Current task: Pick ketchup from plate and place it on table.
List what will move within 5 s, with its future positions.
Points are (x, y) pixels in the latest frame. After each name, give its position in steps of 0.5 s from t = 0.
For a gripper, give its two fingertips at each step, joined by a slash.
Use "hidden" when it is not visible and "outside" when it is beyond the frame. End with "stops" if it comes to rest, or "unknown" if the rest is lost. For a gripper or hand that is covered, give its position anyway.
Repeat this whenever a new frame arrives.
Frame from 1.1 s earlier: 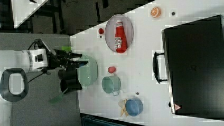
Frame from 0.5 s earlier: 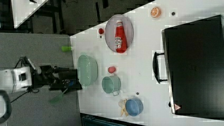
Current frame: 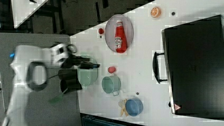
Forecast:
red ketchup bottle: (120, 38) (120, 38) (120, 38) (120, 38) (120, 36) (120, 34) (119, 34) (116, 38) (110, 43) (105, 48) (111, 53)
black robot gripper: (90, 60)/(100, 65) (104, 55)/(111, 59) (114, 50)/(119, 52) (119, 43)/(125, 44) (120, 42)/(126, 43) (120, 40)/(126, 41) (120, 41)/(126, 41) (116, 46)/(121, 47) (109, 52)/(115, 54) (103, 59)/(108, 61) (108, 64)/(113, 66)

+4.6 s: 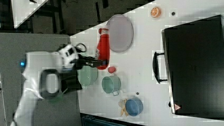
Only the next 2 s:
red ketchup bottle: (103, 49) (114, 55) (124, 61) (134, 66) (133, 66)
black robot gripper: (101, 61)/(106, 63) (111, 66)/(116, 67) (120, 70)/(126, 71) (126, 72)/(132, 74) (104, 57)/(114, 63)

